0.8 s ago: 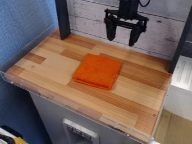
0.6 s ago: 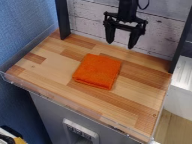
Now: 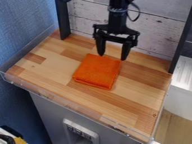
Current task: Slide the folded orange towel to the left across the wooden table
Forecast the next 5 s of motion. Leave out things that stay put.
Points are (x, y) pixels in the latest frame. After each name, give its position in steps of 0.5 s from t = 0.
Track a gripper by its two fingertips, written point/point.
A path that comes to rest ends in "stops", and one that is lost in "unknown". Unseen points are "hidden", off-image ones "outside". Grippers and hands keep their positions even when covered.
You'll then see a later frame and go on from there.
folded orange towel: (97, 71) (97, 71) (97, 71) (97, 71) (97, 71) (94, 70) (83, 68) (75, 69) (69, 69) (64, 69) (64, 69)
black robot gripper: (101, 56)/(123, 60) (89, 63)/(109, 65) (87, 69)/(96, 70) (87, 73)/(91, 73) (87, 74)/(91, 75) (84, 73)/(87, 74) (73, 70)/(76, 71) (63, 68)/(68, 69) (52, 56)/(62, 59) (44, 42)/(59, 46) (44, 22)/(62, 25)

